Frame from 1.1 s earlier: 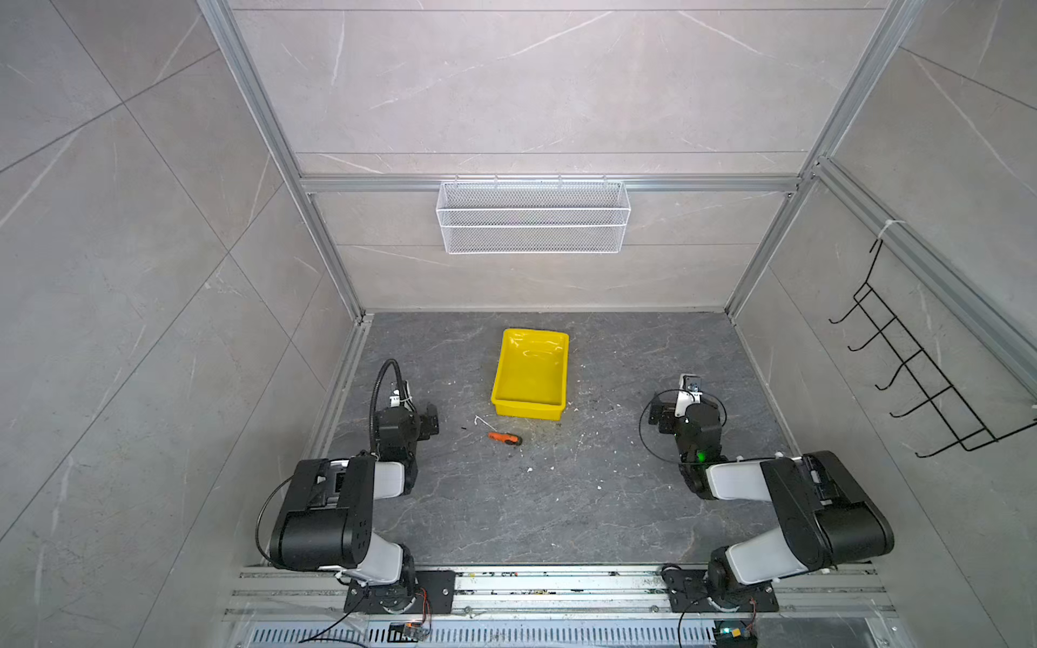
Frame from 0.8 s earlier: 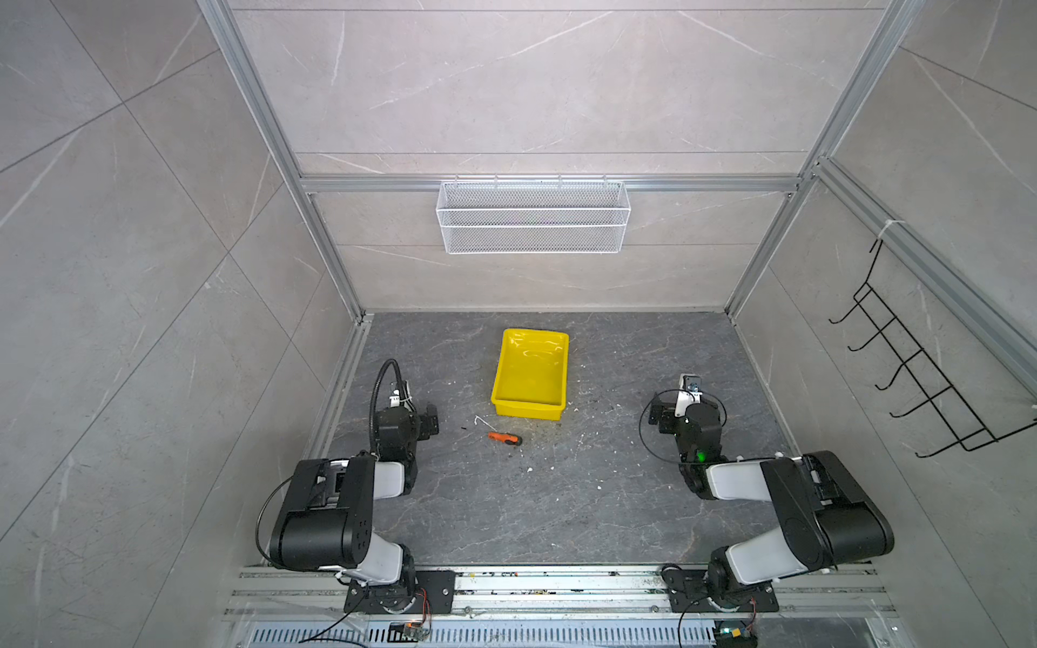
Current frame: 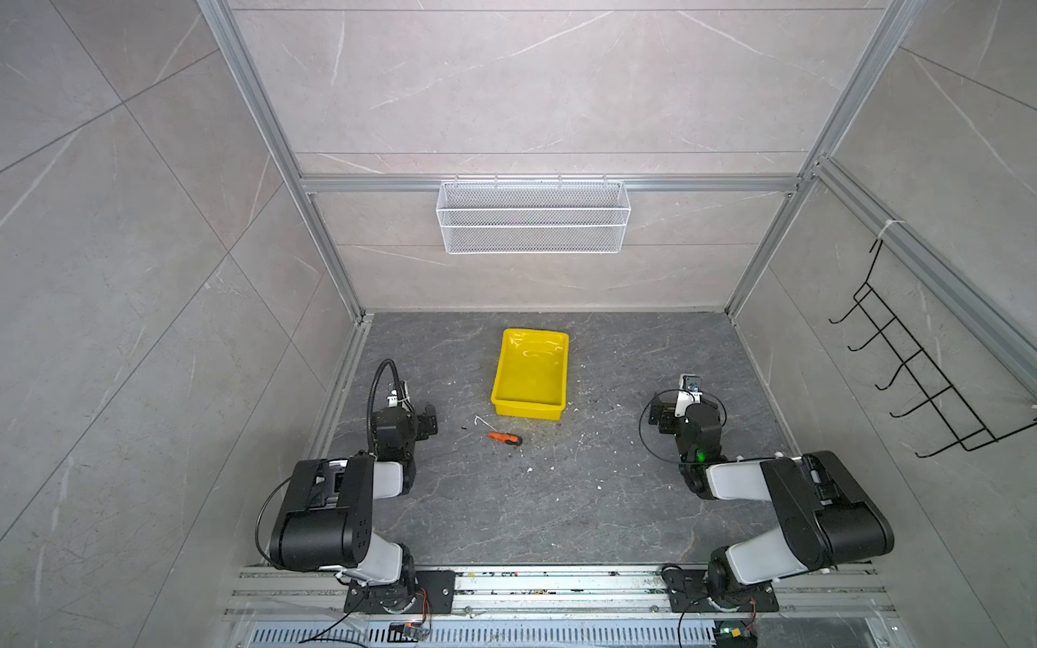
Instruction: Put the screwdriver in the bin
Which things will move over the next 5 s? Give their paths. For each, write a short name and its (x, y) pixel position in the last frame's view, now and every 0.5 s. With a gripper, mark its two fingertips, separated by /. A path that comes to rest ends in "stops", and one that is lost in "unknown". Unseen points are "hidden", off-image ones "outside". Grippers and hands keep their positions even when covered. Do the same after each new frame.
left gripper: (399, 415)/(408, 415) (399, 415)/(408, 415) (386, 399)/(395, 395) (398, 436)/(406, 431) (390, 438)/(398, 435) (386, 447)/(394, 444) (387, 454)/(395, 450) (387, 453)/(395, 450) (388, 452)/(396, 449) (389, 452)/(397, 449) (397, 450)/(406, 447)
right gripper: (677, 408)/(687, 408) (677, 408)/(687, 408) (693, 402)/(703, 405) (704, 391)/(714, 397) (685, 381)/(695, 386) (641, 370)/(653, 371) (546, 415)/(560, 402) (495, 447)/(507, 427) (498, 446)/(509, 426) (503, 446)/(510, 429) (511, 440)/(515, 433)

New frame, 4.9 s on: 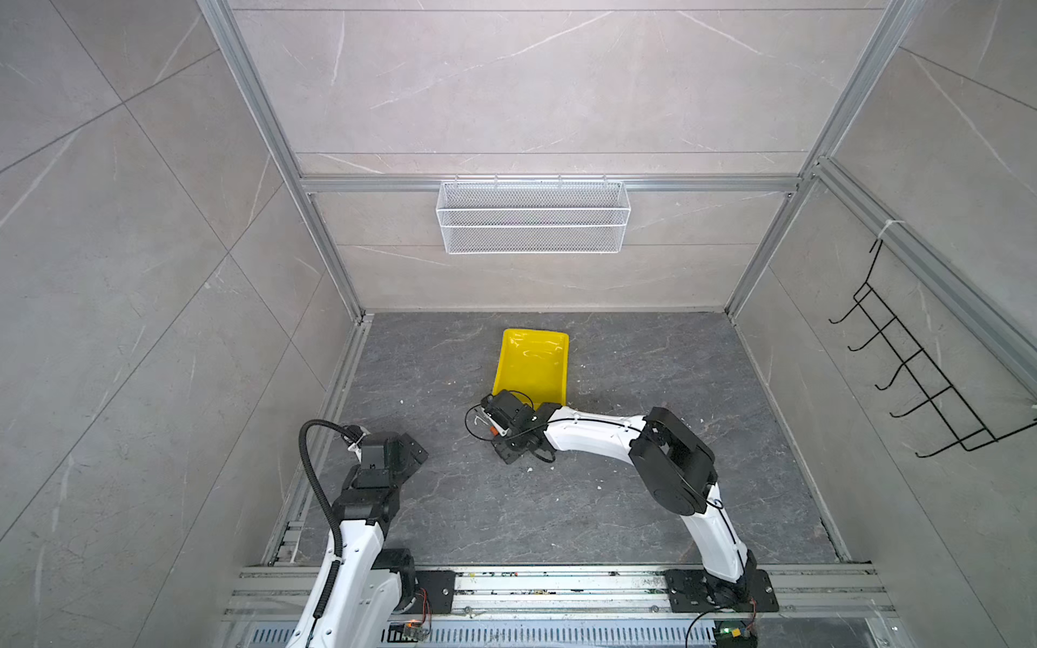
orange-handled screwdriver: (497, 436) (529, 422) (561, 408) hidden hidden hidden (525, 382) stops
left gripper: (389, 452)/(397, 449) (431, 440)/(440, 440) (473, 428)/(483, 431) (465, 434)/(475, 436) (464, 433)/(474, 435) (463, 430)/(473, 432) (461, 421)/(470, 423) (434, 411)/(444, 413) (412, 411)/(422, 412) (400, 413)/(410, 413) (396, 412)/(406, 412)
right gripper: (506, 442)/(509, 434) (532, 432)/(539, 426) (559, 421)/(569, 418) (530, 364)/(540, 364) (523, 377)/(532, 376) (540, 389)/(558, 386) (634, 402)/(649, 400) (675, 409)/(686, 408) stops

